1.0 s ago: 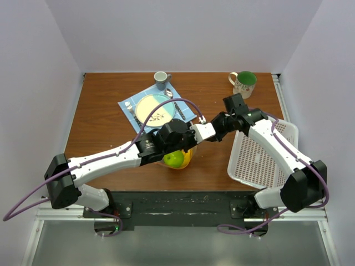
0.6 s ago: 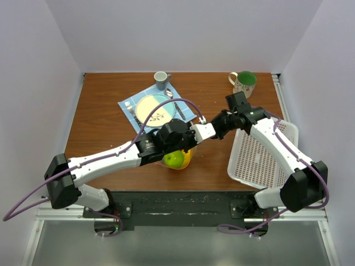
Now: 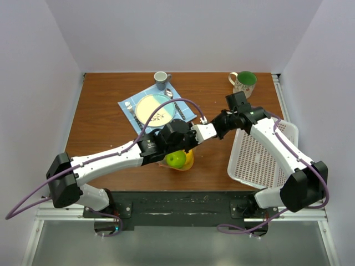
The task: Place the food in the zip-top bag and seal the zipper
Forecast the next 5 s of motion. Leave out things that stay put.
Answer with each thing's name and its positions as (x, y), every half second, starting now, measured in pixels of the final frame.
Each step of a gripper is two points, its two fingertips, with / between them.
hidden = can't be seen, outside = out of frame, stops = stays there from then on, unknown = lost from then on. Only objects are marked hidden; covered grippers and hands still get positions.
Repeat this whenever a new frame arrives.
green apple: (176, 158) (176, 159) (177, 159) (164, 155) (162, 156) (162, 157) (162, 158) stops
robot's left gripper: (200, 136)/(200, 138) (200, 136)/(200, 137) (197, 136)/(198, 138) (191, 128)/(191, 130) (186, 129)/(187, 131) (187, 132)/(187, 133) (187, 133)/(187, 134) (188, 131)/(188, 133) (188, 130)/(189, 132) (188, 124)/(189, 131) (187, 124)/(189, 131)
robot's right gripper: (198, 133)/(199, 134) (200, 132)/(200, 132) (202, 129)/(204, 132) (206, 108)/(213, 114) (199, 126)/(204, 123) (188, 133)/(191, 127) (187, 137)/(190, 130) (186, 137)/(187, 134) (186, 134)/(186, 134) stops

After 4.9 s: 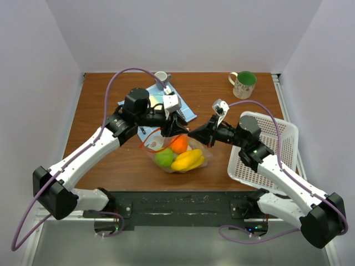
clear zip-top bag with orange zipper: (177, 152) (177, 152) (177, 151) (178, 151) (181, 146) (186, 135) (186, 132) (195, 125) (204, 119) (204, 115) (200, 113)
green apple: (165, 158) (165, 158) (166, 157) (167, 157) (172, 154) (177, 143) (176, 141) (186, 134) (196, 128) (195, 122) (191, 118)
orange fruit: (179, 144) (179, 144) (180, 144) (180, 143) (183, 140) (184, 129) (184, 126) (193, 120) (202, 113) (203, 109) (201, 107)
yellow fruit: (188, 161) (189, 161) (189, 160) (190, 160) (192, 155) (194, 142) (194, 139) (203, 132) (213, 125) (213, 121) (209, 119)
robot's left gripper: (187, 124)/(189, 130) (188, 125)/(189, 131) (191, 127)/(191, 129) (191, 126)/(191, 128) (182, 130)/(183, 131) (167, 135)/(168, 137) (159, 138)/(161, 139) (168, 138)/(169, 139) (184, 129)/(185, 130) (164, 114)/(180, 117) (143, 112)/(161, 114)
robot's right gripper: (188, 134)/(188, 134) (189, 134)/(189, 134) (189, 132)/(189, 132) (192, 130)/(192, 130) (200, 124)/(200, 124) (206, 111)/(206, 111) (207, 107)/(207, 107) (211, 103)/(211, 103) (223, 92)/(223, 92) (214, 89)/(227, 94) (221, 92)/(238, 98)

